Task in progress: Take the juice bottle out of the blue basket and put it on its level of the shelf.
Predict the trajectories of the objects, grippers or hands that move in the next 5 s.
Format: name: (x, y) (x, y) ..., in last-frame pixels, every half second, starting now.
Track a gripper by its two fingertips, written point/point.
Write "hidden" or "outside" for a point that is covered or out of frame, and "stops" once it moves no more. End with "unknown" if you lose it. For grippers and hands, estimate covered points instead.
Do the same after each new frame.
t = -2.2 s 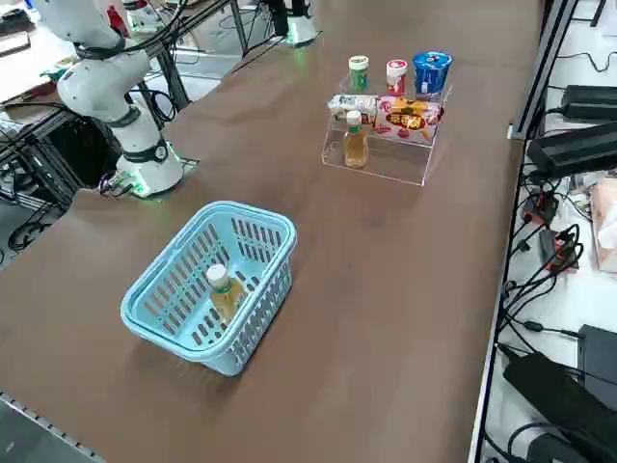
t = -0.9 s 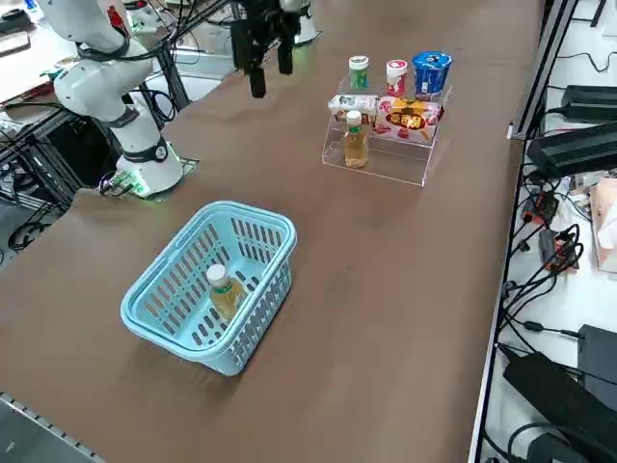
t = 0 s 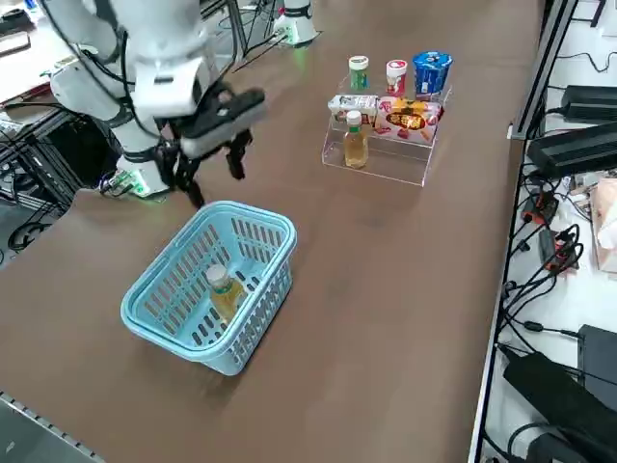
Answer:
gripper: (197, 206)/(239, 179) (188, 260)/(229, 232) (193, 278)/(233, 251) (195, 280)/(235, 254) (201, 282)/(242, 259) (202, 282)/(243, 261) (203, 284)/(243, 263) (203, 286)/(243, 265) (199, 290)/(239, 269) stops

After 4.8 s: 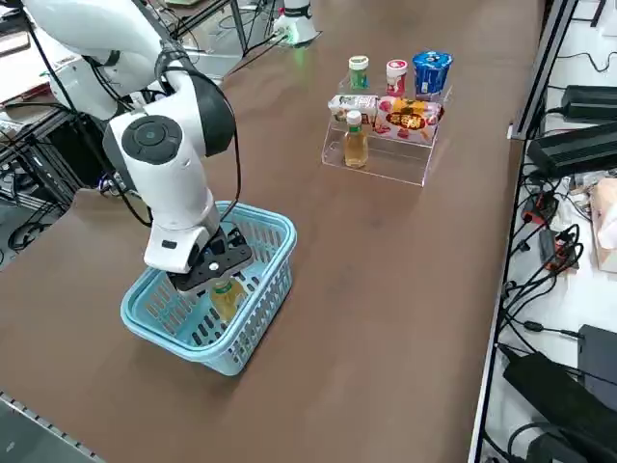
juice bottle with white cap: (225, 295) (225, 295) (224, 295) (224, 296) (214, 273) (200, 241) (216, 199) (259, 145) (296, 121) (332, 107) (353, 114)
gripper: (200, 291)/(236, 273) (201, 291)/(236, 274) (205, 291)/(234, 276) (209, 290)/(231, 278) (205, 284)/(227, 270) (180, 246)/(204, 230) (187, 176)/(211, 160) (240, 120)/(252, 105) (300, 96)/(299, 82) (335, 92)/(329, 79) (361, 95)/(352, 85)

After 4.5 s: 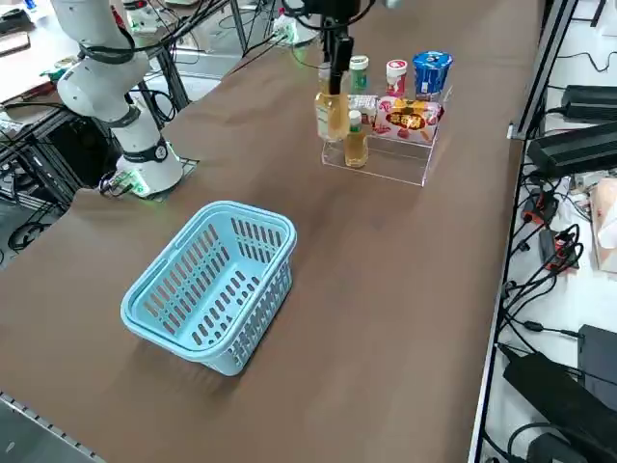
juice bottle with white cap: (332, 107) (353, 114) (375, 121) (388, 127) (392, 132) (393, 137) (393, 141) (393, 143) stops
gripper: (335, 92)/(329, 79) (361, 95)/(352, 85) (379, 110)/(368, 100) (398, 111)/(386, 102) (399, 119)/(386, 111) (401, 128)/(387, 120) (401, 129)/(387, 122) (401, 131)/(387, 125) (400, 135)/(387, 128) (401, 139)/(387, 132) (402, 140)/(387, 133)

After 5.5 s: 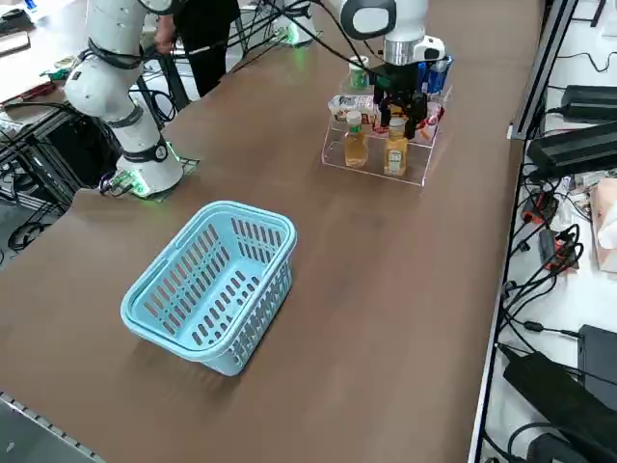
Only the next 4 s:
gripper: (410, 137)/(386, 125) (411, 122)/(386, 111) (401, 92)/(379, 79) (380, 68)/(371, 51) (355, 55)/(356, 37) (319, 55)/(331, 33) (302, 42)/(318, 21) (288, 41)/(306, 21) (281, 45)/(300, 25)

